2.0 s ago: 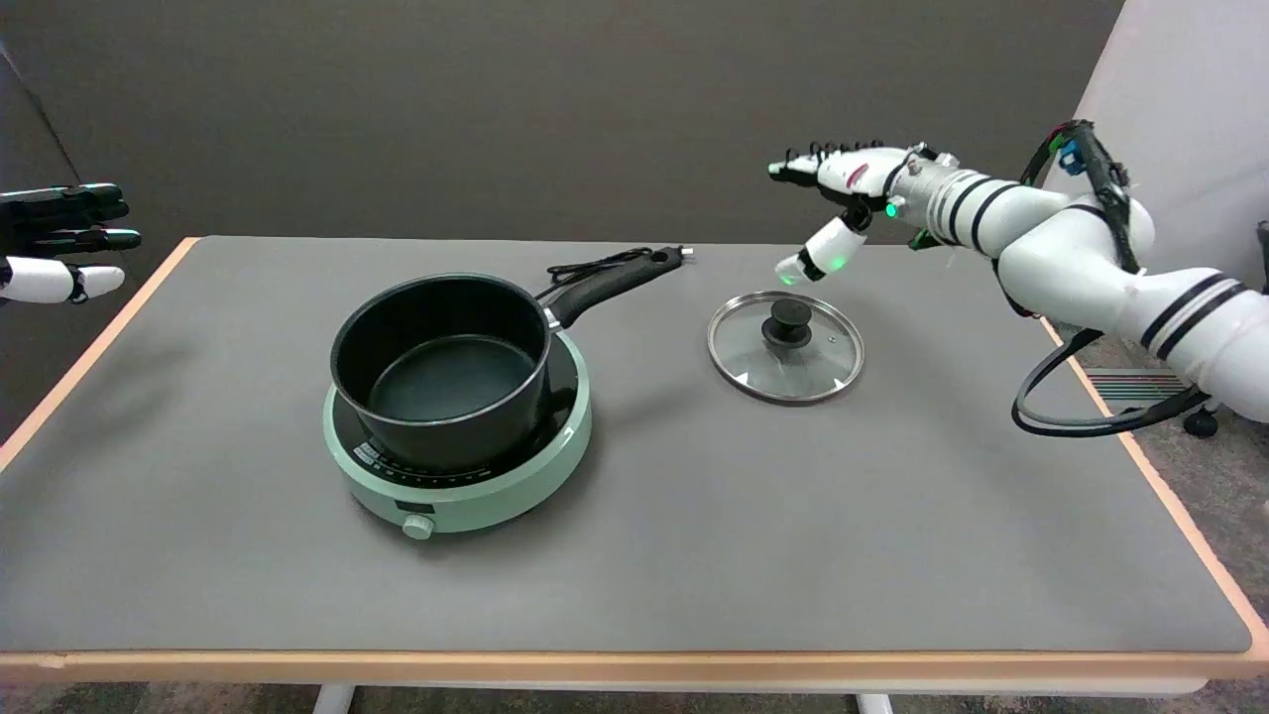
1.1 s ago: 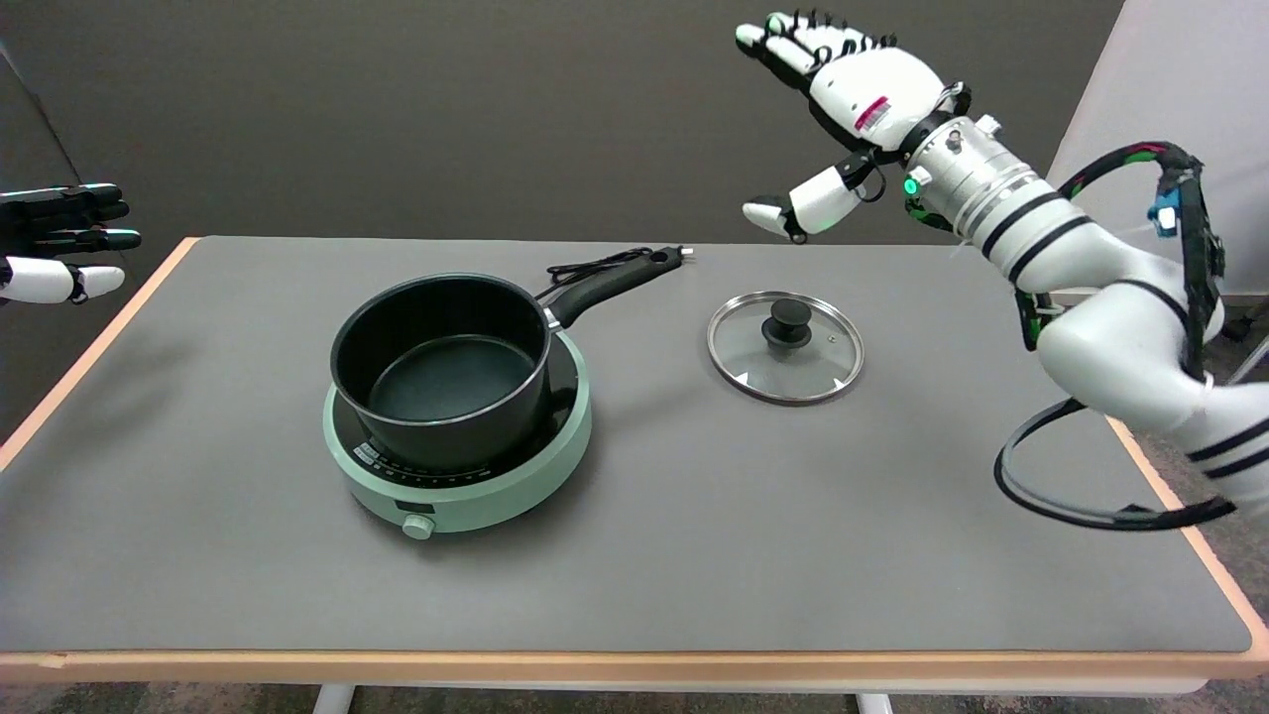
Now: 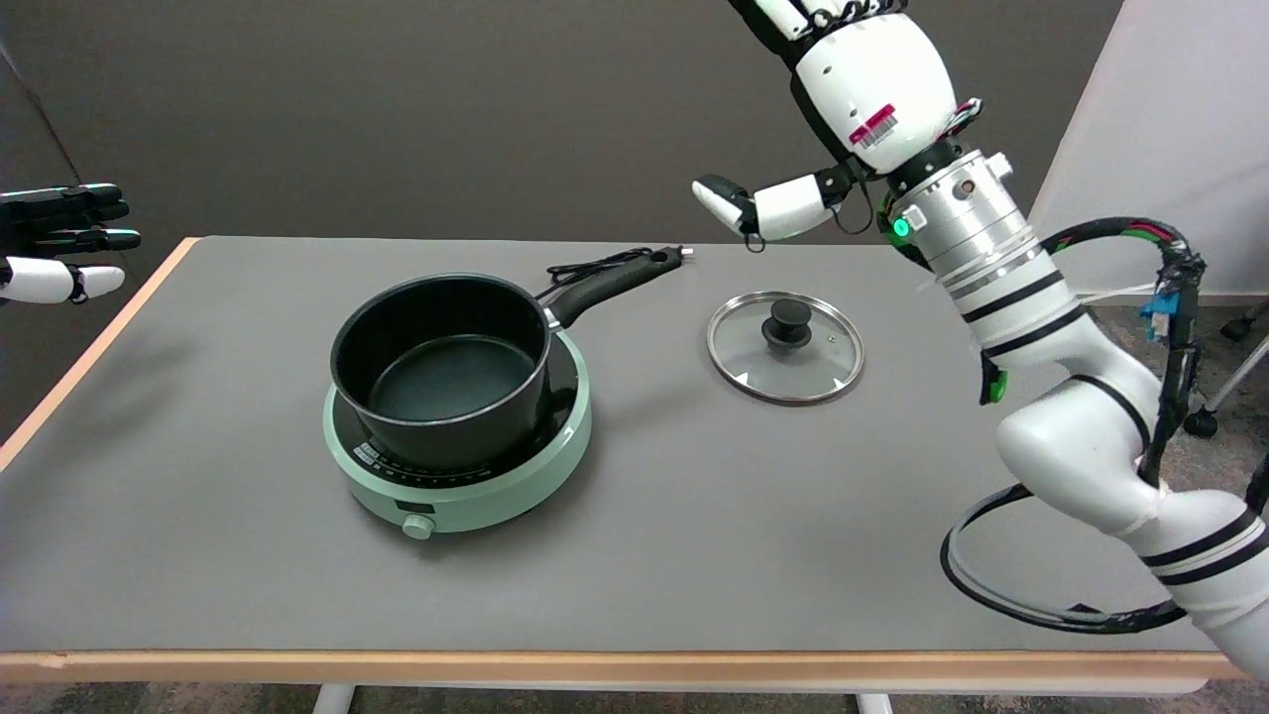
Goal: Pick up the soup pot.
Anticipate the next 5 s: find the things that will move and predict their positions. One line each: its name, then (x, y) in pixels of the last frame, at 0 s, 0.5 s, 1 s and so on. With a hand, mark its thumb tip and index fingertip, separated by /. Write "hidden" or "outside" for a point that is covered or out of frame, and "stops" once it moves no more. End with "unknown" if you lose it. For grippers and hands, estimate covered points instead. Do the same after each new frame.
right robot hand: (696, 186)/(694, 0) (652, 204)/(642, 0) (636, 201)/(621, 0) (640, 169)/(648, 0) (652, 195)/(673, 9) (664, 237)/(694, 21) (658, 284)/(678, 58) (666, 278)/(670, 65) (726, 381)/(654, 79) (720, 370)/(635, 79) (690, 386)/(569, 115)

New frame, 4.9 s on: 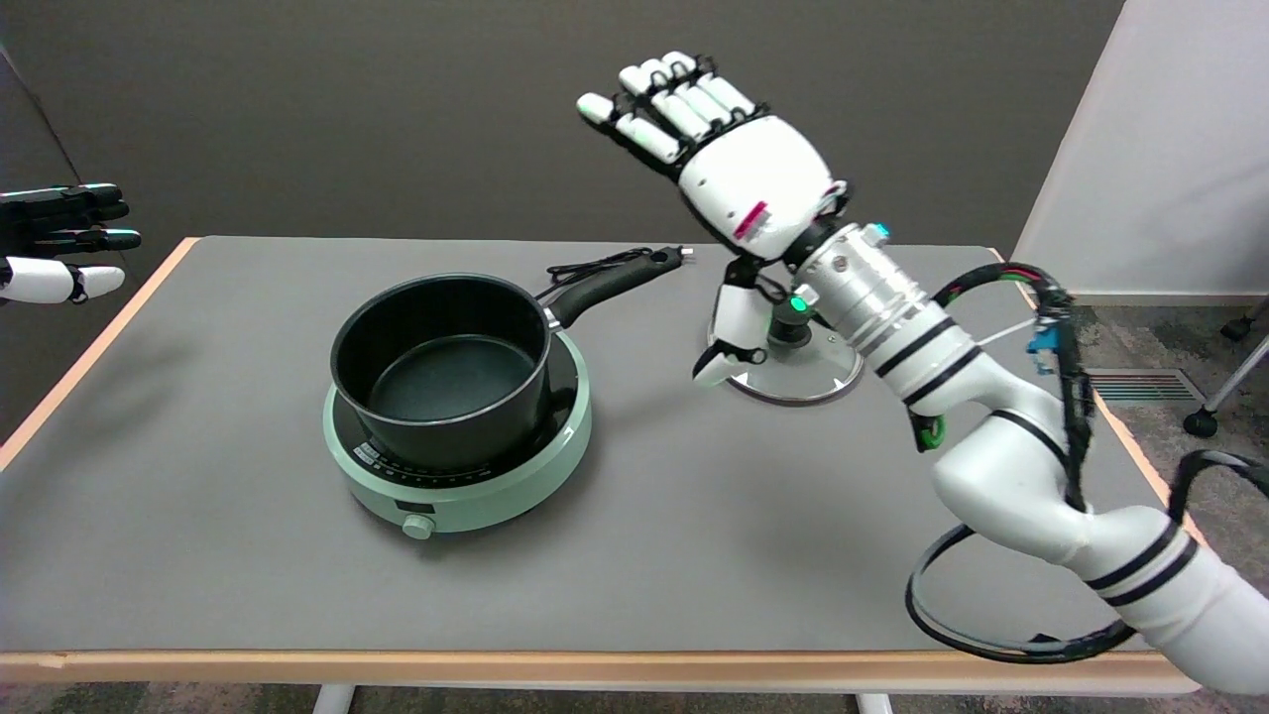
right robot hand: (698, 381)/(581, 103) (656, 407)/(523, 161) (641, 415)/(508, 190) (645, 402)/(512, 198) (656, 385)/(527, 200) (649, 386)/(535, 207) (634, 391)/(536, 218) (622, 391)/(547, 249) (612, 388)/(555, 271) (606, 382)/(560, 279) (599, 375)/(565, 286)

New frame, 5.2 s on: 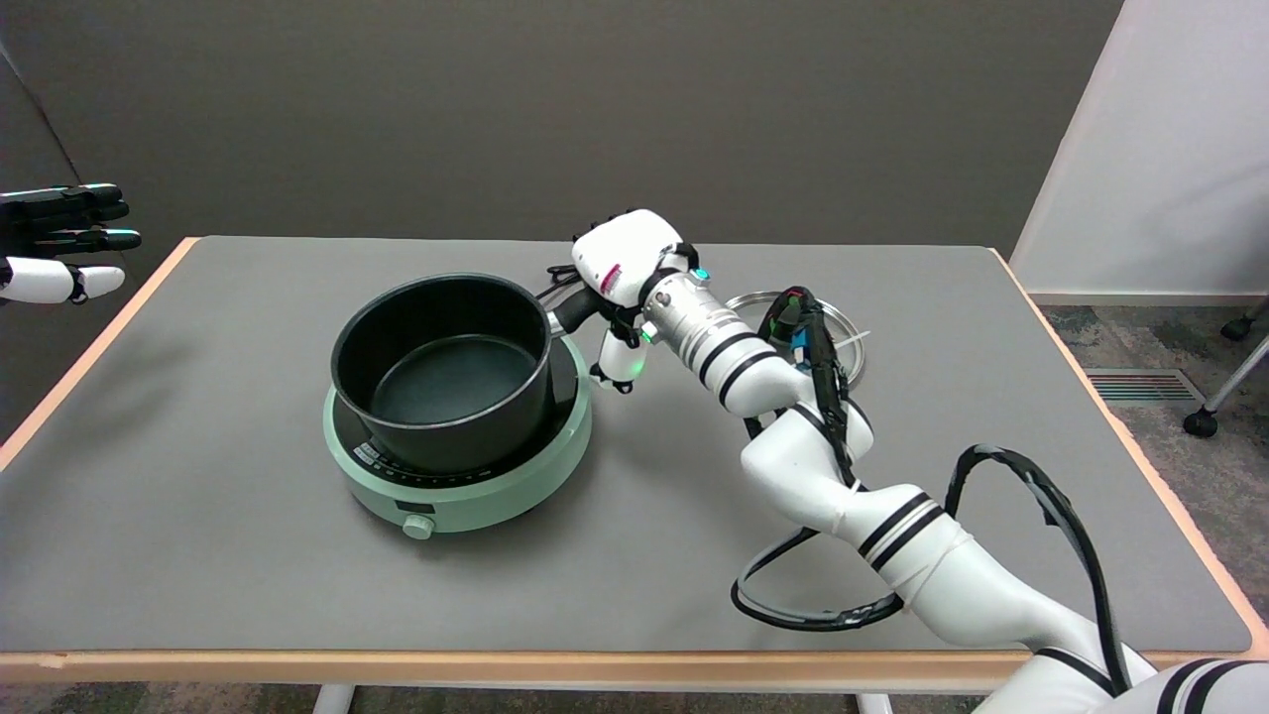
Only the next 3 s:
black soup pot with handle: (456, 365) (458, 363) (462, 361) (460, 353) (494, 343) (536, 333) (561, 327)
right robot hand: (597, 373)/(567, 290) (597, 363)/(574, 290) (591, 337)/(583, 290) (593, 321)/(588, 286) (625, 305)/(619, 271) (666, 289)/(657, 253) (690, 280)/(680, 242)

